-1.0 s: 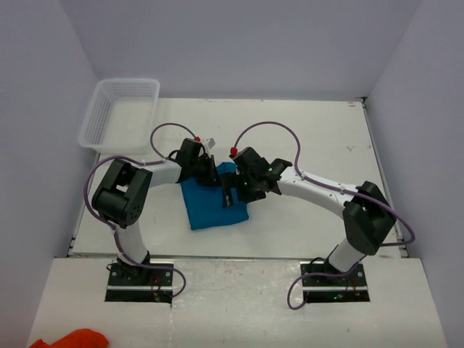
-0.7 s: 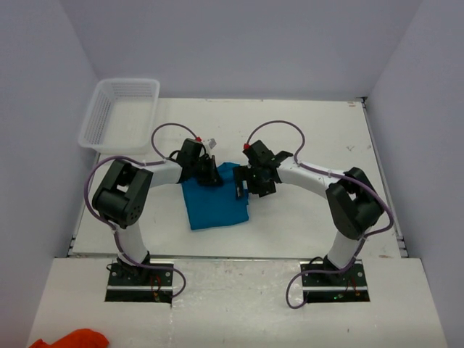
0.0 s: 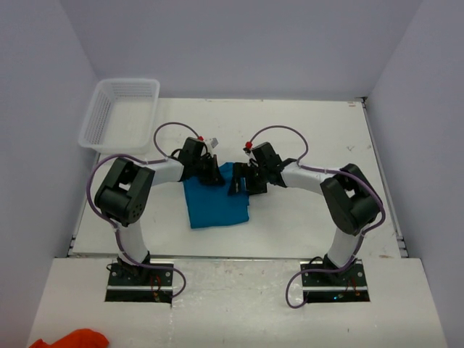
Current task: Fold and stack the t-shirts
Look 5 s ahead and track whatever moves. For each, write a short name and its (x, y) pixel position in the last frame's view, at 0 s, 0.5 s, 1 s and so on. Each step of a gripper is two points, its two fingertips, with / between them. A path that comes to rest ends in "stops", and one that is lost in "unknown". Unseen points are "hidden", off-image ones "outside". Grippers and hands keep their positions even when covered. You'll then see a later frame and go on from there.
folded blue t-shirt: (215, 196) (215, 196) (214, 194) (215, 194) (228, 192) (243, 175) (261, 155) (284, 136) (311, 130) (339, 127) (340, 125)
robot's left gripper: (225, 184)/(225, 184) (225, 183)/(225, 183) (226, 183)/(226, 183) (223, 177)/(223, 177) (215, 142)/(218, 142) (212, 153)/(215, 153) (212, 158)/(215, 158) (215, 167)/(217, 167) (217, 171)/(220, 171) (220, 177)/(222, 177) (221, 180)/(222, 180)
robot's right gripper: (229, 195)/(246, 195) (228, 195)/(239, 196) (233, 199)/(234, 199) (233, 199)/(233, 199) (248, 188)/(248, 188) (260, 167)/(260, 167) (278, 149)/(278, 149) (302, 129)/(302, 129) (332, 125)/(332, 125) (362, 124)/(362, 124) (350, 119)/(373, 118)

